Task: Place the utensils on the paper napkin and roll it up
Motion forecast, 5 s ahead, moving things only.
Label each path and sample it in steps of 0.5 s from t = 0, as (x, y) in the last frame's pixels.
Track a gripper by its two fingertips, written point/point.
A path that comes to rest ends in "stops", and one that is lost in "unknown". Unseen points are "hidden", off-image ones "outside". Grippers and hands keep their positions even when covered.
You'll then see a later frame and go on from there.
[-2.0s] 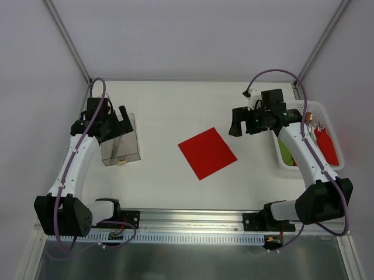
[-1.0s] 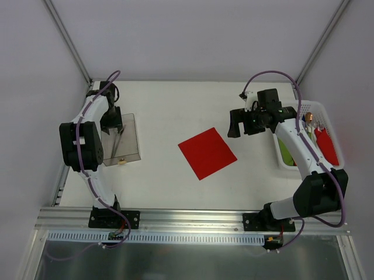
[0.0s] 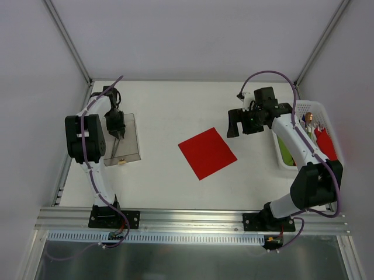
red paper napkin: (207, 153) (207, 153) (207, 153) (207, 153) (207, 153) (207, 153) (207, 153) (207, 153) (207, 153) (197, 155) (192, 157)
silver knife: (119, 142) (119, 142) (119, 142) (122, 139) (143, 129) (173, 117) (210, 139) (199, 129) (176, 120) (166, 127) (164, 129)
robot's left gripper: (119, 138)/(123, 137) (119, 139)/(124, 138) (117, 139)/(122, 138) (122, 139)/(123, 139) (127, 126)/(127, 126) (159, 105)/(160, 105) (210, 132)/(211, 132) (199, 124)/(199, 124) (175, 115)/(176, 115) (165, 120)/(165, 120) (162, 123)/(163, 122)
robot's right gripper: (228, 136)/(244, 133) (228, 137)/(244, 133) (228, 137)/(244, 133) (227, 136)/(244, 133) (227, 136)/(243, 133) (233, 133)/(250, 132) (245, 135)/(262, 138) (234, 139)/(244, 140) (207, 148)/(218, 146) (194, 152)/(205, 150) (188, 154)/(199, 151)

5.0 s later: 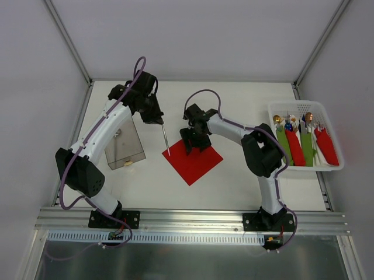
silver knife: (164, 129) (174, 124) (190, 138) (192, 145) (192, 148) stops
robot's left gripper: (162, 123)/(163, 122) (174, 118)/(175, 117) (194, 135)/(194, 135) (193, 138)/(193, 138) (193, 141)/(193, 141) (193, 140)/(193, 140) (193, 141)/(193, 140) (192, 143)/(192, 143) (191, 143)/(193, 143) (186, 134)/(193, 133) (119, 126)/(126, 122)
robot's right gripper: (188, 154)/(199, 151) (202, 119)/(218, 120) (235, 134)/(251, 137) (238, 132)/(254, 134) (237, 132)/(254, 135) (237, 132)/(254, 135) (237, 133)/(253, 136) (237, 133)/(253, 136) (236, 133)/(253, 136) (236, 133)/(252, 137) (233, 133)/(248, 137)

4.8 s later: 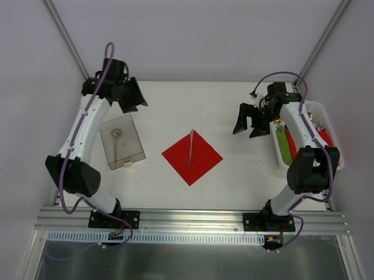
silver spoon: (116, 144) (116, 144) (115, 144) (115, 144) (124, 134) (156, 103) (196, 105) (208, 114) (215, 123) (217, 118) (214, 121)
robot's left gripper: (140, 110)/(148, 106) (116, 137)/(122, 135) (111, 136)/(117, 135) (113, 138)/(116, 137) (118, 124)/(118, 123) (158, 96)/(158, 96) (194, 95)/(194, 95) (212, 121)/(212, 121) (217, 111)/(217, 111) (217, 107)/(217, 107) (212, 109)/(213, 106)
robot's right gripper: (234, 133)/(250, 136) (231, 134)/(247, 137) (232, 134)/(247, 137) (231, 135)/(246, 137) (230, 132)/(243, 135) (210, 108)/(217, 110) (200, 114)/(205, 113) (218, 124)/(224, 125) (214, 119)/(218, 120) (214, 118)/(217, 119) (214, 117)/(214, 117)

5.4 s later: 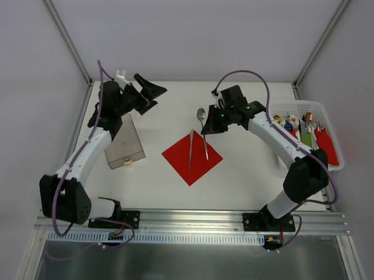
silver spoon: (204, 133) (198, 146) (194, 145) (194, 146) (194, 147) (193, 148) (193, 148) (193, 148) (193, 148) hidden (193, 148)
robot's left gripper: (157, 101)/(166, 90) (135, 130)/(148, 117) (134, 134)/(147, 122) (132, 134)/(145, 122) (130, 135)/(144, 122) (130, 135)/(144, 122) (132, 129)/(147, 119) (137, 124)/(151, 114) (136, 125)/(150, 115) (129, 128)/(142, 117) (127, 128)/(140, 117)
robot's right gripper: (203, 133)/(203, 133) (198, 146)/(198, 146) (194, 145)/(194, 145) (195, 146)/(195, 146) (194, 146)/(195, 146) (193, 147)/(195, 147) (189, 140)/(194, 141) (197, 154)/(209, 139) (200, 160)/(211, 144) (188, 178)/(189, 170) (191, 191)/(192, 184)

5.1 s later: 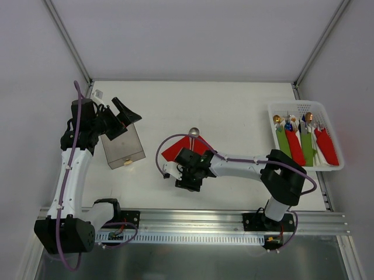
robot's left gripper: (127, 128)/(140, 117) (127, 129)/(141, 117) (128, 129)/(141, 118) (128, 132)/(142, 122) (130, 145)/(145, 138) (137, 155)/(151, 149) (151, 158)/(163, 156) (168, 162)/(172, 161) (182, 165)/(183, 165) (185, 166)/(185, 166) (185, 170)/(185, 170)
robot's right gripper: (191, 191)/(191, 184) (186, 187)/(187, 182) (185, 185)/(185, 185) (182, 184)/(182, 184) (188, 172)/(188, 172) (186, 172)/(186, 172) (189, 168)/(189, 168) (192, 166)/(192, 166) (190, 164)/(190, 164) stops

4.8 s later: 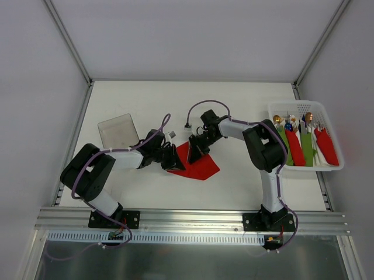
red paper napkin: (192, 162) (192, 161) (192, 161) (192, 161) (192, 160) (194, 159) (197, 156) stops
robot's right gripper: (190, 163)/(190, 163) (190, 162)/(190, 162) (189, 161)/(189, 161) (190, 162)/(190, 162) (190, 162)/(190, 162) (195, 157)/(198, 157) (202, 162)/(202, 161) (198, 167)/(199, 167) (200, 167)/(200, 167) (206, 167)/(207, 167) (204, 160)/(204, 160)

